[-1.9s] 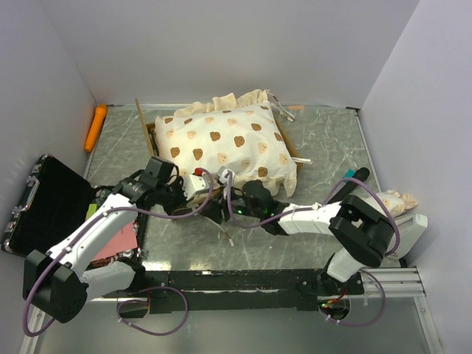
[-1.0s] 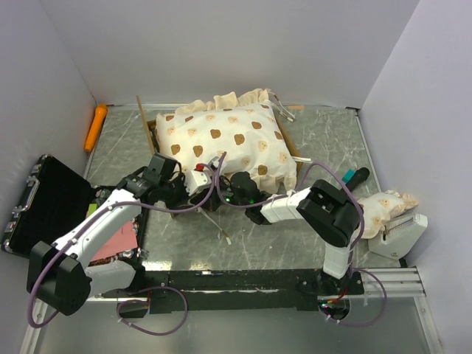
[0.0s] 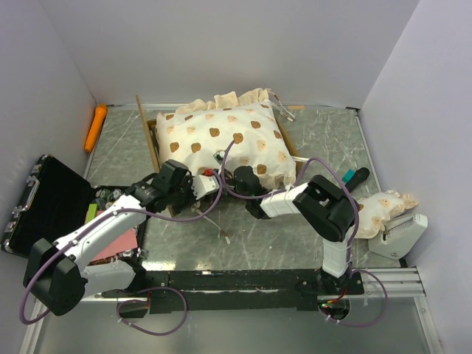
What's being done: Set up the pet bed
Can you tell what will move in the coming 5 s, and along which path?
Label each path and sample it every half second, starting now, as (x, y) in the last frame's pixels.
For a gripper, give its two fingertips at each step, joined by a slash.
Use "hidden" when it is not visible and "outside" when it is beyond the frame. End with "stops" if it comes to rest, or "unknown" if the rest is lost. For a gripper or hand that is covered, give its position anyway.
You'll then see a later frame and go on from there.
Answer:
robot's left gripper: (188, 196)/(191, 202) (180, 191)/(185, 201) (184, 197)/(184, 197) (186, 209)/(186, 209) (183, 203)/(183, 203) (178, 196)/(178, 196) (161, 180)/(161, 180) (154, 178)/(154, 178) (168, 199)/(168, 199) (161, 244)/(161, 244) (153, 235)/(153, 235)
robot's right gripper: (190, 194)/(190, 194) (190, 192)/(190, 192) (190, 192)/(190, 192) (192, 192)/(192, 192) (203, 224)/(210, 214) (210, 227)/(210, 227) (224, 218)/(224, 218) (223, 217)/(223, 217) (215, 222)/(215, 222) (211, 224)/(211, 224) (202, 205)/(202, 205)

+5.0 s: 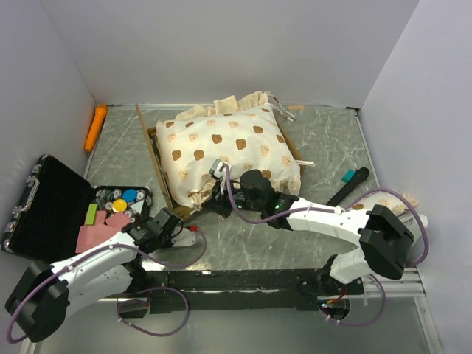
bear-print ruffled cushion: (227, 149) (227, 149) (227, 149) (227, 150) (226, 153) (226, 155) (223, 156) (220, 157) (217, 158) (225, 159) (236, 161)
wooden pet bed frame: (221, 161) (221, 161) (221, 161) (221, 160) (220, 158) (219, 156) (215, 156) (210, 156) (205, 156) (214, 156) (226, 156)
robot's left gripper: (153, 234)/(153, 234) (166, 207)/(171, 230) (145, 149)/(173, 165) (120, 142)/(150, 135) (147, 149)/(164, 146) (155, 138)/(156, 138) (151, 113)/(153, 114) (123, 100)/(146, 103) (131, 105)/(156, 111) (132, 130)/(149, 135) (157, 130)/(169, 134)
robot's right gripper: (201, 205)/(201, 205) (197, 223)/(197, 223) (199, 263)/(197, 240) (271, 150)/(295, 144) (288, 144)/(304, 144) (288, 172)/(297, 173) (275, 193)/(284, 191) (262, 204)/(271, 202) (276, 178)/(292, 175) (274, 168)/(286, 166) (297, 168)/(301, 168)

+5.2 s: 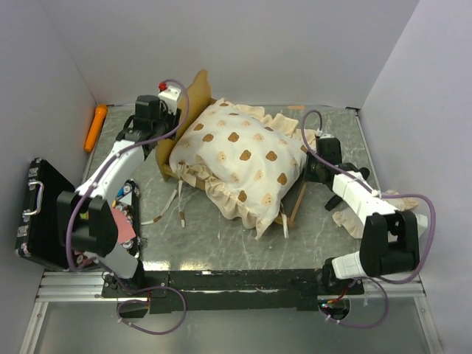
bear-print ruffled cushion: (240, 161) (232, 158) (231, 157) (233, 156) (235, 154) (237, 154) (239, 155) (240, 156) (240, 156) (241, 152) (241, 147)
robot's left gripper: (165, 124)/(176, 128) (160, 107)/(170, 111) (144, 99)/(166, 106) (170, 130)/(191, 143) (202, 167)/(216, 184) (233, 196)/(234, 221) (247, 213)/(244, 238) (229, 180)/(237, 205) (239, 176)/(244, 190) (229, 166)/(229, 166) (225, 162)/(225, 162)
robot's right gripper: (304, 175)/(308, 175) (286, 187)/(295, 187) (296, 170)/(315, 170) (285, 157)/(303, 156) (292, 152)/(292, 152) (302, 120)/(302, 120) (294, 138)/(314, 136) (276, 182)/(299, 175) (267, 209)/(286, 201) (260, 222)/(277, 213) (244, 231)/(261, 224)

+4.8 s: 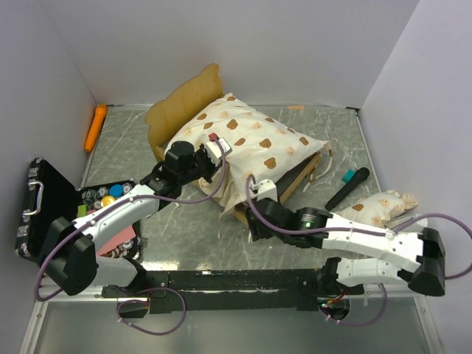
bear-print ruffled cushion: (241, 147) (241, 148) (241, 148) (241, 148) (243, 146) (244, 143) (246, 140) stops
robot's left gripper: (225, 161)/(225, 161) (226, 164)/(226, 164) (226, 164)/(226, 164) (227, 167)/(227, 167) (223, 161)/(223, 161) (215, 142)/(215, 142) stops
robot's right gripper: (250, 227)/(266, 220) (248, 227)/(257, 224) (252, 240)/(266, 236) (242, 238)/(251, 236) (254, 218)/(254, 218) (275, 192)/(275, 192) (249, 221)/(256, 214) (225, 189)/(230, 182) (225, 189)/(229, 185) (231, 184)/(231, 184) (238, 177)/(238, 177)

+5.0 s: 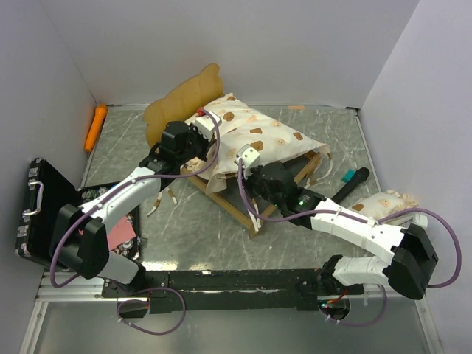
bear-print ruffled cushion: (246, 138) (246, 137) (243, 137) (240, 140) (238, 144) (237, 147) (236, 147) stops
robot's left gripper: (215, 140)/(215, 140) (214, 140)/(214, 140) (207, 141)/(207, 141) (190, 141)/(190, 141) (194, 149)/(194, 149) (200, 153)/(200, 153) (201, 154)/(201, 154) (202, 160)/(202, 160) stops
robot's right gripper: (238, 176)/(238, 176) (221, 176)/(221, 176) (226, 171)/(226, 171) (223, 175)/(223, 175) (231, 171)/(231, 171) (232, 204)/(232, 204) (233, 207)/(233, 207) (227, 216)/(227, 216) (226, 211)/(230, 207) (228, 208)/(235, 201) (235, 215)/(237, 213)

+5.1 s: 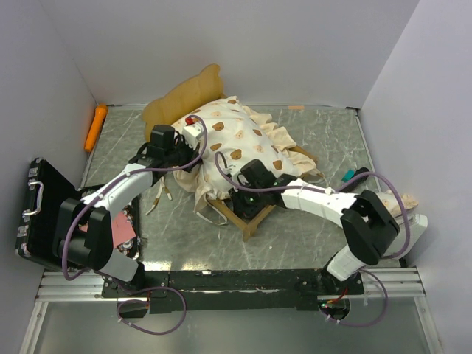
robot's left gripper: (202, 160)/(202, 160) (202, 160)/(202, 160) (202, 160)/(202, 160) (203, 161)/(203, 161) (204, 162)/(204, 162) (205, 165)/(205, 165) (197, 154)/(209, 169) (194, 178)/(203, 197) (204, 186)/(204, 186) stops
robot's right gripper: (234, 217)/(234, 217) (222, 218)/(222, 218) (226, 213)/(231, 208) (231, 209)/(235, 205) (229, 213)/(229, 213) (218, 219)/(218, 219) (223, 216)/(224, 216) (227, 218)/(230, 215) (233, 208)/(239, 201) (235, 211)/(235, 211) (219, 221)/(219, 221)

